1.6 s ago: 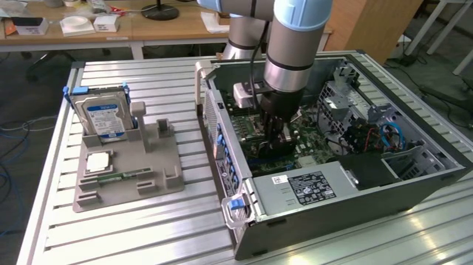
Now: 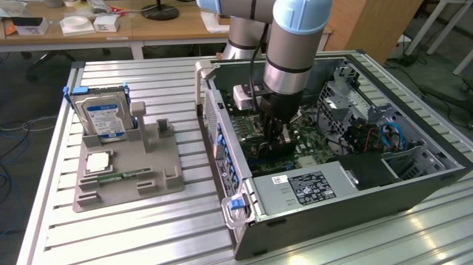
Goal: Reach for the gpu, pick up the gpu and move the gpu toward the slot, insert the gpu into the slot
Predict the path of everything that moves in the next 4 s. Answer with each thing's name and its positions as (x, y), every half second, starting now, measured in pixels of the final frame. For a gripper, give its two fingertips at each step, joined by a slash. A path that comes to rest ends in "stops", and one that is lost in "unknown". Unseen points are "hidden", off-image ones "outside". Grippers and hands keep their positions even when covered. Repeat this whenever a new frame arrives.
gripper: (266, 149)/(269, 154) (266, 149)/(269, 154) (266, 149)/(269, 154) (266, 149)/(269, 154) (267, 145)/(270, 153) (269, 139)/(272, 147) (270, 139)/(272, 144) stops

